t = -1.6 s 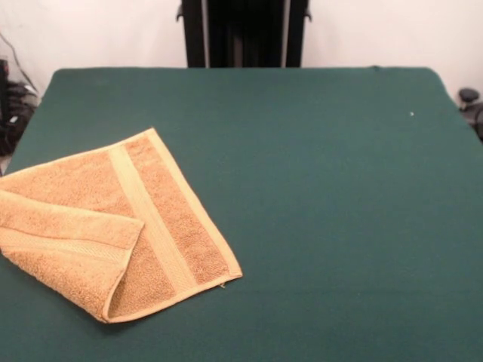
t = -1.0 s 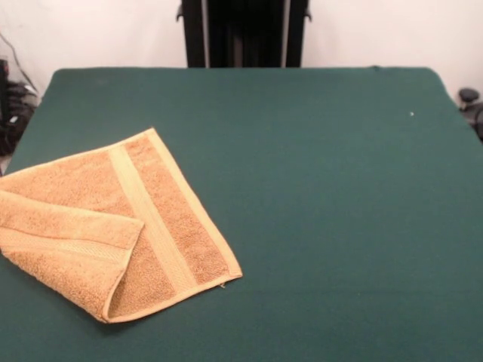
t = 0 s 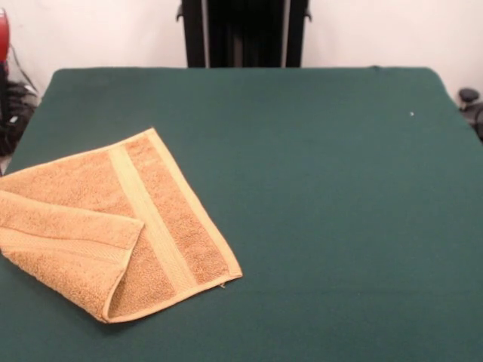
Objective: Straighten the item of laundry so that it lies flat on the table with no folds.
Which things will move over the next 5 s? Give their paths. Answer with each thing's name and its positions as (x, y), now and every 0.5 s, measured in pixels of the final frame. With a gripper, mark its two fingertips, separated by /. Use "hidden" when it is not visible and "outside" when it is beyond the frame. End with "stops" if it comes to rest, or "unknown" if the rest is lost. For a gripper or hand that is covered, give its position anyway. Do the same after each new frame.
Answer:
gripper: outside (24, 131)/outside (48, 131)/(1, 130) (67, 133)/(24, 132) (86, 139)/(47, 141) (120, 151)/(82, 154) (112, 153)/(112, 153) (127, 155)/(127, 155) (153, 165)/(153, 165) (174, 175)/(174, 175) (159, 177)/(159, 177)

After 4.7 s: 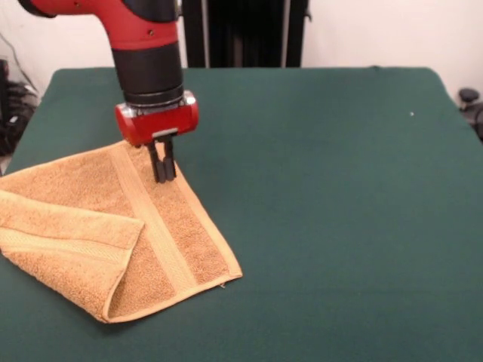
orange towel: (107, 228) (107, 228) (107, 227) (107, 227) (107, 227) (108, 226) (108, 226) (111, 227) (124, 228) (165, 225) (222, 220)
gripper: (171, 178)/(171, 178) (155, 176)/(155, 176) (152, 177)/(152, 177) (152, 177)/(152, 177) (152, 176)/(152, 176) (152, 174)/(152, 174) (155, 174)/(155, 174) (160, 175)/(160, 175) (178, 181)/(178, 181) (227, 186)/(227, 186) (290, 191)/(290, 191)

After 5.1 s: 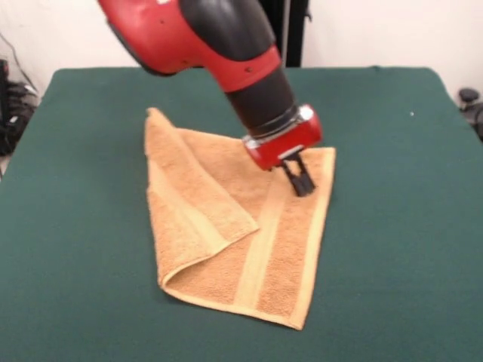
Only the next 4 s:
gripper: (304, 192)/(304, 192) (389, 189)/(389, 189) (415, 163)/(415, 163) (284, 114)/(284, 114) (156, 89)/(156, 89) (9, 97)/(9, 97) outside outside outside

